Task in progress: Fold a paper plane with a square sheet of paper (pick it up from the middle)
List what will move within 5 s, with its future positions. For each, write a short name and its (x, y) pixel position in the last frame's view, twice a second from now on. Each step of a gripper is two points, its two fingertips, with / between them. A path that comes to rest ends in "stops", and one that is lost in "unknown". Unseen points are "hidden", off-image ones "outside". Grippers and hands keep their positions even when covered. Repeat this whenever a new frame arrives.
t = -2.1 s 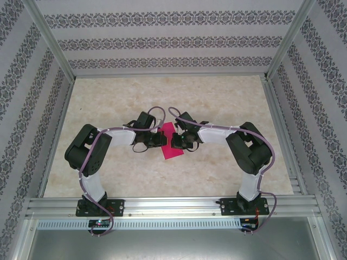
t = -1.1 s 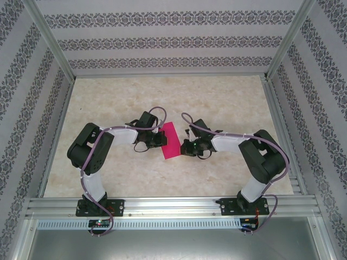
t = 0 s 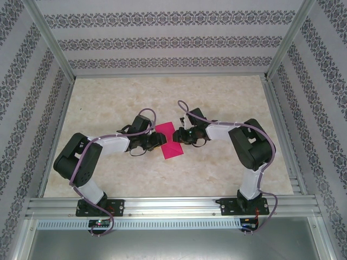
red paper sheet: (169, 140) (170, 140) (170, 140) (170, 139) (168, 132) (165, 125) (162, 118) (153, 114) (157, 120) (166, 130) (169, 136)
robot's left gripper: (161, 145)/(166, 142) (162, 146)/(168, 143) (165, 145)/(170, 141) (164, 144)/(169, 140) (164, 143)/(168, 140) (166, 140)/(166, 140) (158, 116)/(158, 116) (150, 122)/(150, 122) (163, 131)/(164, 131) (170, 131)/(180, 135) (137, 133)/(153, 130)
robot's right gripper: (172, 140)/(176, 141) (176, 138)/(176, 139) (177, 137)/(177, 138) (177, 138)/(178, 138) (176, 136)/(179, 138) (182, 127)/(190, 132) (199, 121)/(211, 127) (209, 124)/(224, 133) (219, 128)/(234, 138) (220, 128)/(234, 140) (185, 126)/(194, 130)

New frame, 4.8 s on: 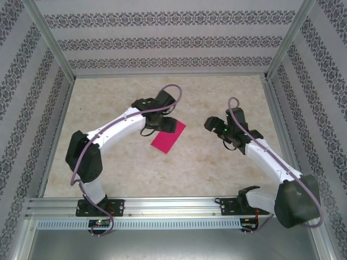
red paper sheet: (169, 136) (169, 136) (169, 137) (174, 141) (178, 144) stops
robot's left gripper: (157, 126)/(171, 129) (125, 136)/(142, 129) (123, 137)/(140, 130) (128, 137)/(144, 129) (155, 138)/(164, 134) (174, 140)/(178, 138) stops
robot's right gripper: (207, 124)/(220, 132) (155, 133)/(161, 135) (151, 140)/(157, 141) (162, 155)/(169, 154) (178, 146)/(188, 148) (187, 147)/(196, 152) (184, 153)/(191, 157) (182, 154)/(189, 158) (179, 152)/(184, 156) (181, 148)/(184, 151) (185, 155)/(185, 155)

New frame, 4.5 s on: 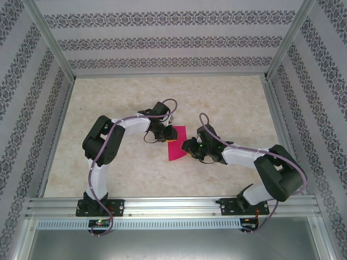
robot's right gripper: (181, 148)/(184, 151) (185, 155)/(185, 155) (186, 155)/(187, 156) (186, 157)/(186, 157) (179, 147)/(179, 147) (176, 149)/(176, 149) stops

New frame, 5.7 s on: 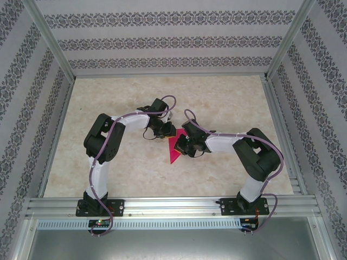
robot's left gripper: (171, 137)/(175, 136) (166, 134)/(170, 133) (164, 136)/(167, 135) (168, 144)/(171, 143) (169, 147)/(171, 146) (169, 148)/(172, 148) (170, 148)/(170, 148) (169, 148)/(169, 148) stops

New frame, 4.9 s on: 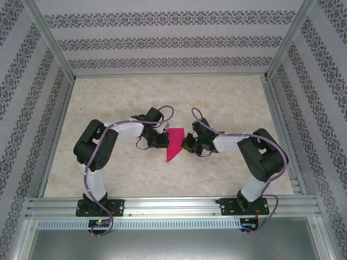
robot's left gripper: (167, 148)/(167, 148) (167, 148)/(167, 148) (167, 148)/(167, 148) (166, 147)/(167, 147) (169, 148)/(169, 148) (168, 158)/(169, 158) (168, 160)/(169, 160) (169, 155)/(169, 155) (168, 159)/(168, 159) (166, 162)/(167, 162) (166, 158)/(166, 158)
robot's right gripper: (181, 147)/(182, 147) (183, 145)/(184, 145) (177, 144)/(178, 145) (175, 149)/(175, 150) stops

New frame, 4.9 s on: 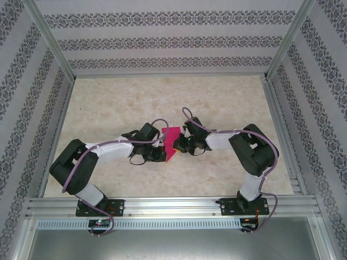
robot's left gripper: (165, 160)/(165, 160) (167, 158)/(167, 158) (166, 160)/(166, 160) (166, 160)/(166, 160) (168, 157)/(168, 157) (166, 160)/(166, 160) (166, 159)/(166, 159) (166, 159)/(166, 159) (166, 159)/(166, 159) (171, 155)/(171, 155) (168, 158)/(168, 158)
robot's right gripper: (173, 148)/(174, 149) (173, 148)/(173, 148) (173, 148)/(173, 148) (169, 154)/(169, 154) (169, 154)/(169, 154) (170, 153)/(170, 153) (175, 147)/(175, 147) (181, 138)/(181, 138) (173, 146)/(173, 146) stops

